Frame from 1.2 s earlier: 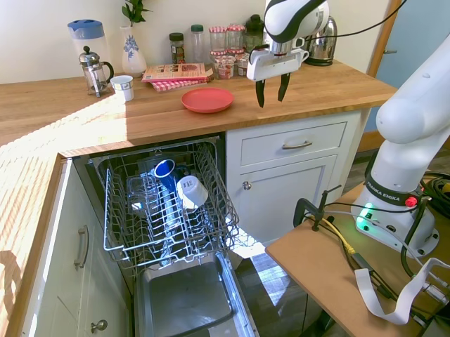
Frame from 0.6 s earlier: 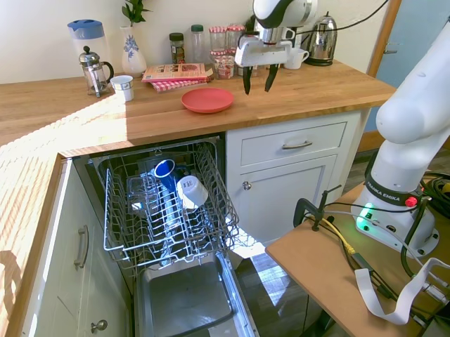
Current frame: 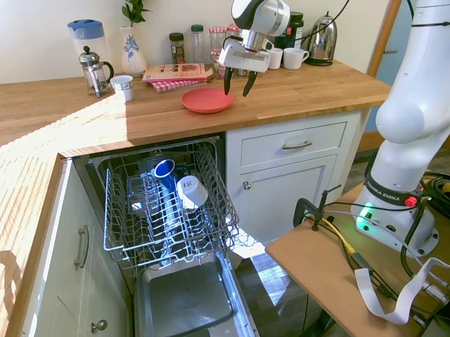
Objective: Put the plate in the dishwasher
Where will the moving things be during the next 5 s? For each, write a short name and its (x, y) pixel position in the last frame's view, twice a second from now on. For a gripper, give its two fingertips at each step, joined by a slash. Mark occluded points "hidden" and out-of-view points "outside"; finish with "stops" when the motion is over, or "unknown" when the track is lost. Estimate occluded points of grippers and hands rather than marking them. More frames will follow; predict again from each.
red plate: (207, 100) (207, 100) (207, 100) (205, 101) (201, 103) (188, 105) (165, 140) (143, 177) (143, 202) (145, 192) (139, 195)
robot gripper: (226, 95)/(244, 96) (223, 97)/(238, 98) (220, 98)/(232, 99) (223, 100)/(229, 98) (221, 98)/(224, 97) (207, 92)/(210, 90) (175, 121)/(178, 119) (145, 152)/(148, 150) (136, 183)/(139, 181) (133, 188)/(136, 186) (130, 207)/(132, 204)

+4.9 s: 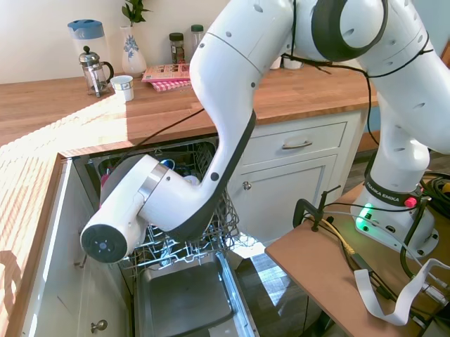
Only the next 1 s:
red plate: (132, 187) (156, 215) (157, 220)
robot gripper: (129, 202)/(131, 200) (134, 218)/(135, 214) (134, 222)/(135, 209)

